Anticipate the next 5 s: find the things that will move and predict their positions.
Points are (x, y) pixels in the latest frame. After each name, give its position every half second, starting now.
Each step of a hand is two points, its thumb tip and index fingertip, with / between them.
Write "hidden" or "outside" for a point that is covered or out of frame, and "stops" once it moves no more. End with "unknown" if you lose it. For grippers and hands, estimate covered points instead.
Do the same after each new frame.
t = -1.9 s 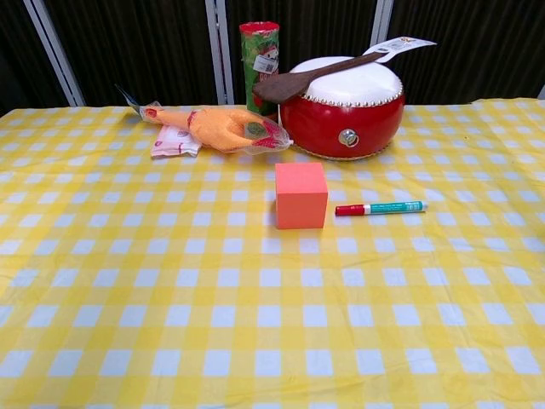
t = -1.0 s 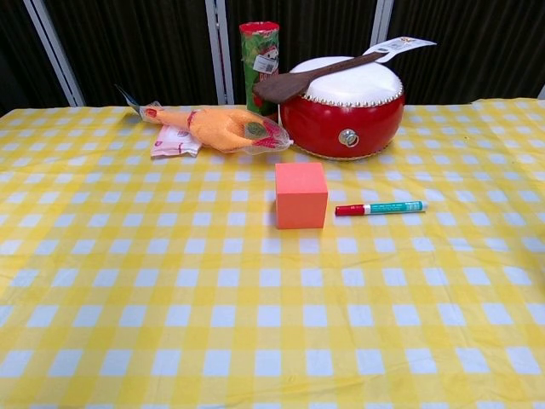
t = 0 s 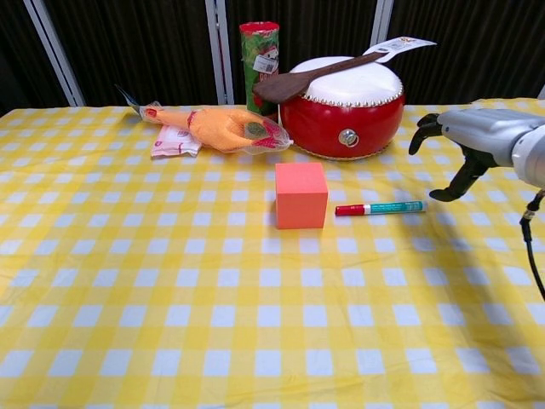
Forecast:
orange cube: (301, 195) (301, 195) (301, 195) (301, 195) (301, 195) (301, 195) (301, 195) (301, 195) (293, 194) (275, 194) (275, 194)
teal marker with red cap: (381, 209) (381, 209) (381, 209) (381, 209) (380, 209) (386, 194) (410, 184) (401, 182) (364, 189) (348, 188) (361, 192)
robot hand: (432, 193)/(411, 153) (399, 201)/(381, 166) (394, 214)/(380, 182) (389, 221)/(381, 200) (381, 214)/(379, 204) (386, 199)/(384, 189) (411, 188)/(408, 178) (402, 187)/(399, 176) (366, 195)/(364, 184) (350, 193)/(347, 183) (362, 198)/(360, 187)

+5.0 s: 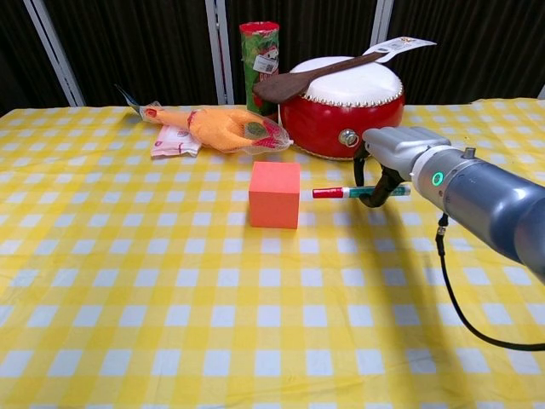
orange cube: (275, 194) (257, 193) (245, 195) (245, 195) (226, 191) (210, 187) (209, 188) (217, 192) stops
teal marker with red cap: (361, 192) (330, 194) (318, 197) (338, 198) (302, 195) (274, 195) (271, 196) (302, 192) (363, 182) (438, 185) (465, 209)
robot hand: (362, 198)/(360, 187) (331, 200)/(330, 189) (320, 202)/(318, 190) (339, 204)/(338, 192) (304, 202)/(303, 190) (276, 202)/(275, 189) (273, 203)/(272, 190) (304, 199)/(303, 186) (364, 189)/(363, 176) (438, 190)/(436, 178) (474, 194)/(464, 176)

